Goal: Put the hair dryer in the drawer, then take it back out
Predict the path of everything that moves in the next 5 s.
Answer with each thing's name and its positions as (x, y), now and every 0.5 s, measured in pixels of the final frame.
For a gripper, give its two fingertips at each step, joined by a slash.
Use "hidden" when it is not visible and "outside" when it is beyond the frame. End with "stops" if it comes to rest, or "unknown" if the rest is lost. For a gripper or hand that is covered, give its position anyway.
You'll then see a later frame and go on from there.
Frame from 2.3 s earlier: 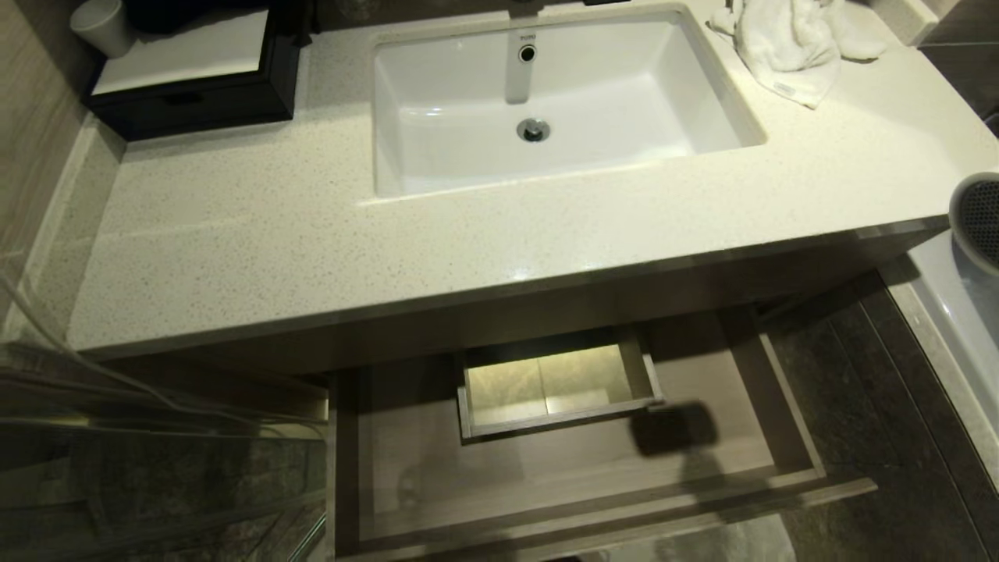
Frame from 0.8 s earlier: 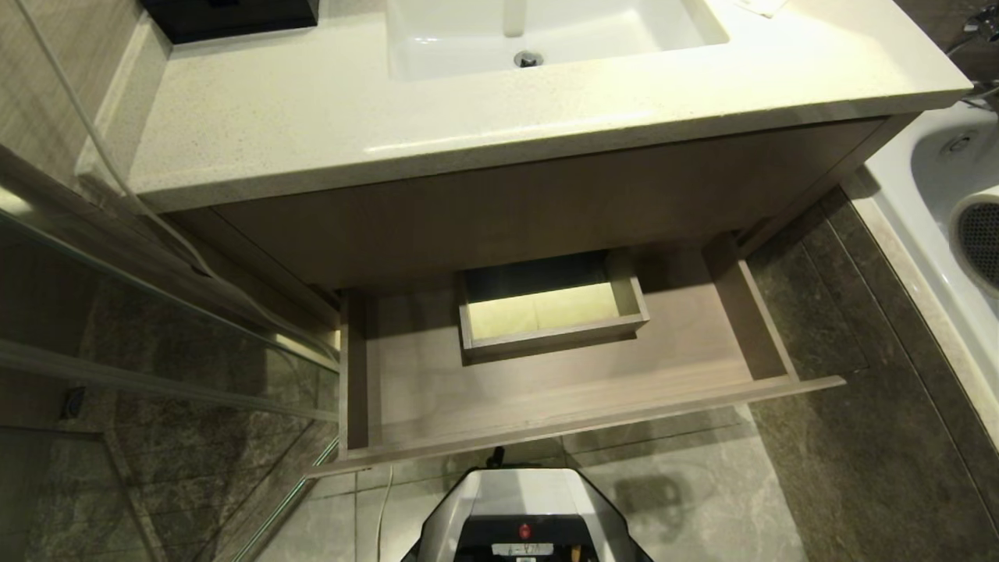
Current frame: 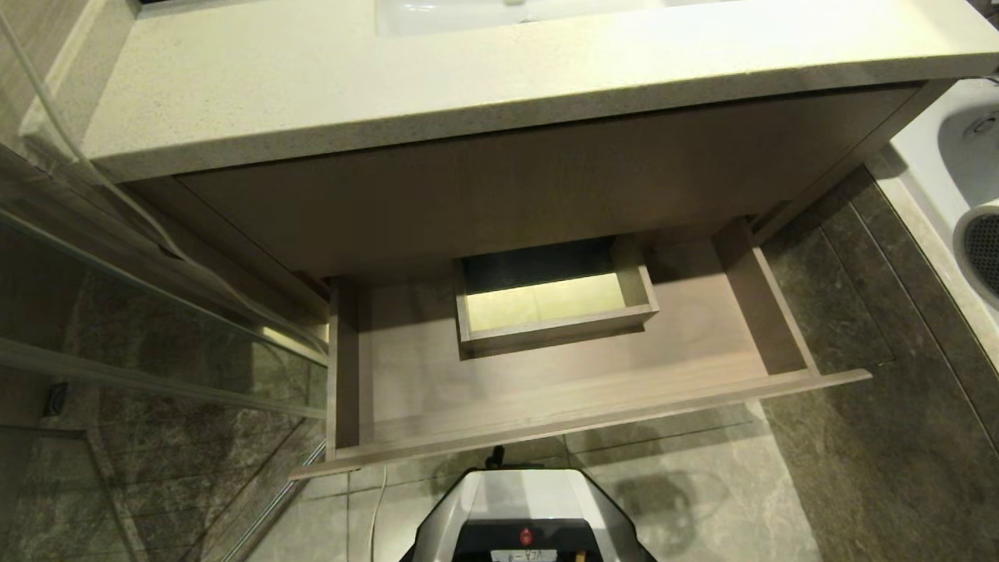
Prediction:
white hair dryer with cord: (990, 262) (991, 267) (990, 268) (988, 267) (987, 266) (976, 256) (963, 245) (916, 258) (863, 269) (820, 267) (791, 276)
robot's right gripper: outside outside outside outside outside outside (972, 254)/outside (880, 268)/(909, 261) (838, 273)/(862, 268) (804, 263)/(825, 258) (780, 274)/(812, 264)

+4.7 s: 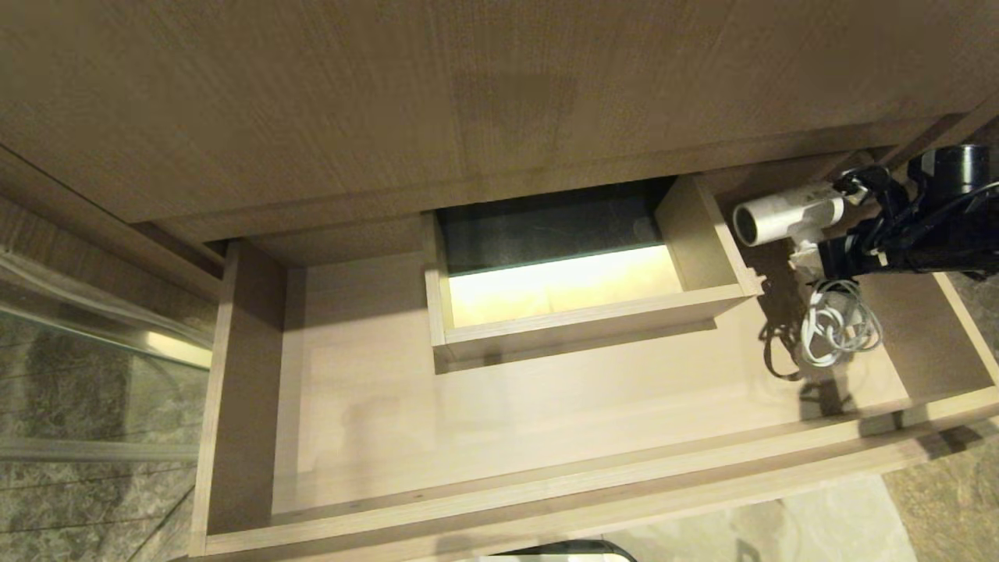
white hair dryer with cord: (805, 269) (785, 279) (785, 279) (785, 279) (785, 279) (785, 279) (785, 279) (785, 279) (785, 279) (771, 254) (755, 225)
wooden vanity drawer: (578, 356) (578, 356) (578, 356) (578, 356) (578, 356) (578, 356) (578, 356) (578, 356) (578, 356) (571, 327) (563, 295)
robot's right gripper: (795, 261)/(816, 255) (777, 275)/(816, 263) (833, 247)/(872, 236) (917, 278)/(919, 278) (971, 468)/(972, 465) outside outside/(892, 560) (869, 559)/(869, 556) (830, 528)/(830, 525) (802, 487)/(803, 485) (761, 377)/(763, 375)

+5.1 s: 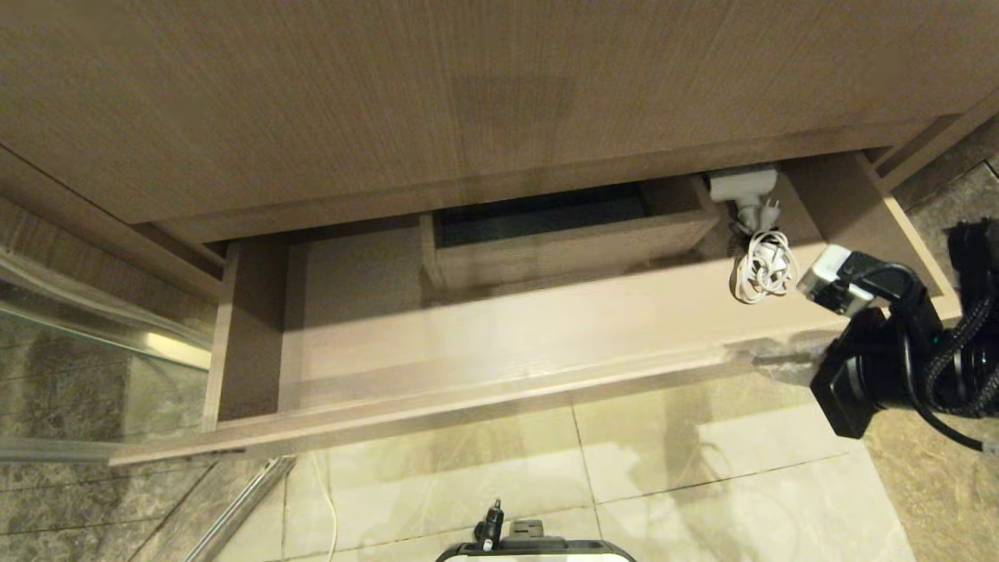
white hair dryer with cord: (752, 222) (727, 169) hidden hidden hidden hidden hidden hidden hidden hidden hidden
wooden vanity drawer: (562, 290) (546, 228) (540, 200) stops
robot's right gripper: (755, 357)/(756, 355) (740, 271)/(741, 270) (750, 295)/(751, 293) (720, 293)/(721, 291) (682, 284)/(685, 269) (667, 294)/(685, 231) (666, 285)/(686, 198) (647, 252)/(668, 158) (636, 250)/(650, 162) (634, 246)/(645, 162) (635, 237)/(647, 155)

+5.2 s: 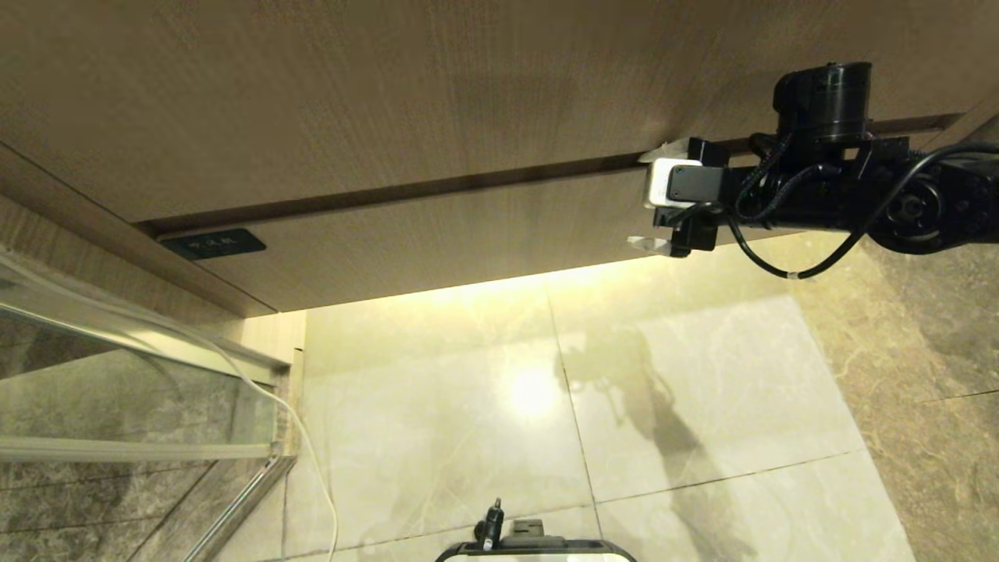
white hair dryer with cord: hidden hidden hidden hidden hidden hidden (749, 210) (762, 238) (777, 264) (785, 279) (785, 279)
wooden vanity drawer: (539, 195) (539, 195) (539, 195) (539, 197) (545, 224) (552, 252) (558, 279) (566, 309) (573, 339) (578, 356) (578, 356)
robot's right gripper: (633, 236)/(646, 154) (633, 238)/(646, 158) (631, 246)/(641, 168) (632, 256)/(640, 178) (653, 286)/(654, 208) (675, 301)/(674, 221) (751, 370)/(742, 277) (834, 433)/(846, 320) (901, 400)/(947, 335) (953, 320)/(955, 318) (888, 286)/(901, 282)

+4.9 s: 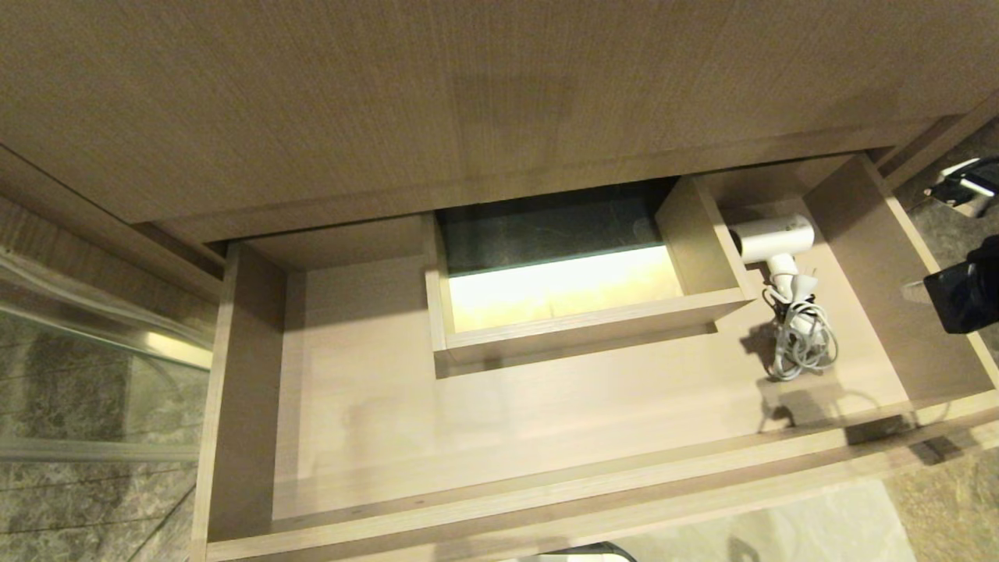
white hair dryer with cord: (785, 279) (785, 279) (785, 279) (785, 279) (785, 279) (790, 278) (803, 274) (870, 240) (959, 201) (996, 184) hidden
wooden vanity drawer: (578, 356) (578, 356) (578, 356) (578, 356) (578, 356) (578, 356) (578, 356) (578, 356) (579, 358) (578, 366) (571, 377)
robot's right gripper: (907, 290)/(909, 289) (831, 277)/(876, 264) (795, 292)/(854, 279) (764, 291)/(820, 279) (754, 290)/(810, 279) (761, 290)/(797, 282) (783, 279)/(804, 273) (837, 243)/(864, 234) (976, 225)/outside outside outside

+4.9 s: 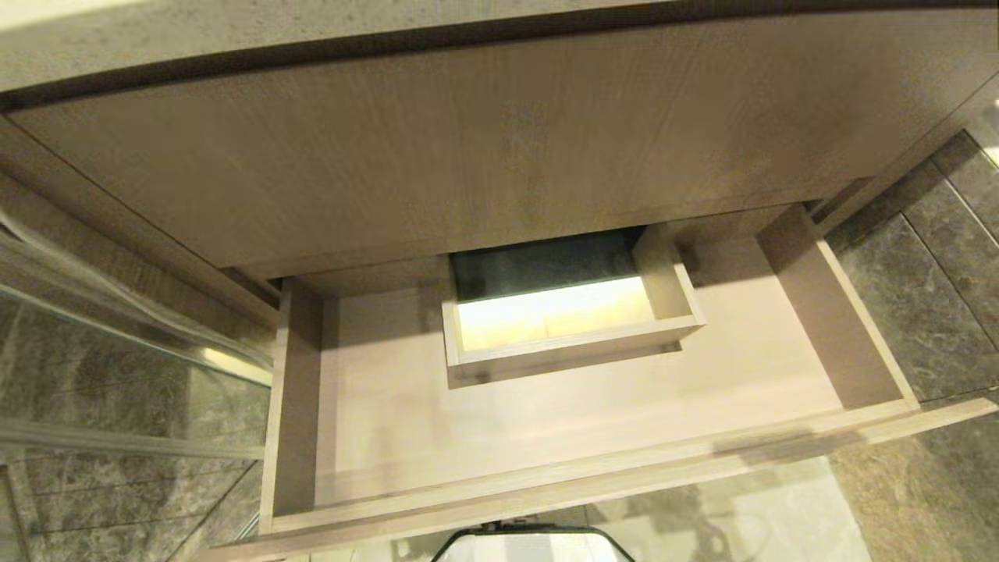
white hair dryer with cord: hidden hidden hidden hidden hidden hidden hidden hidden (990, 112) (974, 130) (957, 148)
wooden vanity drawer: (571, 375) (568, 383) (565, 389) (565, 396) (567, 409) (570, 441) (573, 476) (578, 512) stops
robot's right gripper: outside outside outside outside outside outside outside outside outside (969, 157)/outside (940, 160)/(982, 142)

